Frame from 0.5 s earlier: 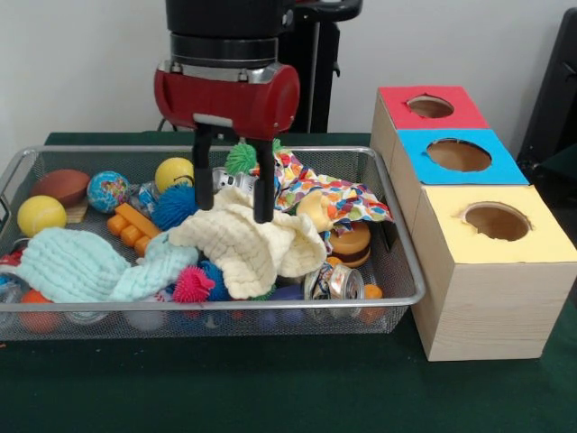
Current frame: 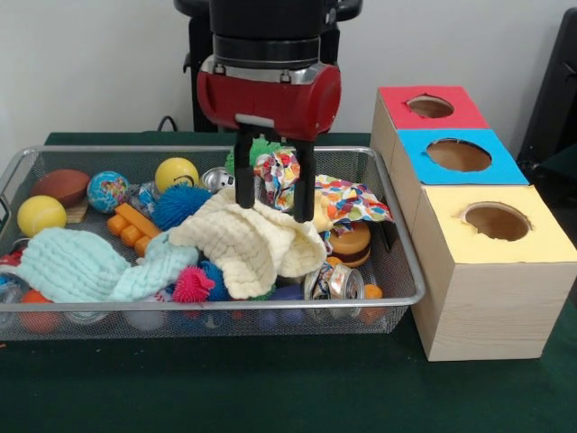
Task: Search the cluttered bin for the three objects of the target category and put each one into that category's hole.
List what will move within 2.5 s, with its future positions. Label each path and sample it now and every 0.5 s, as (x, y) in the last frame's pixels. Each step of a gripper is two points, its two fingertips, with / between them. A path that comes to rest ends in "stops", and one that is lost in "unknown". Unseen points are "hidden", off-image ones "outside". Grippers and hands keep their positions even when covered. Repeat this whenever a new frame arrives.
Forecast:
gripper: (287, 218)/(244, 209) (286, 223)/(247, 210) (246, 223)/(219, 208) (233, 210)/(212, 194) (212, 184)/(195, 169) (231, 188)/(218, 174)

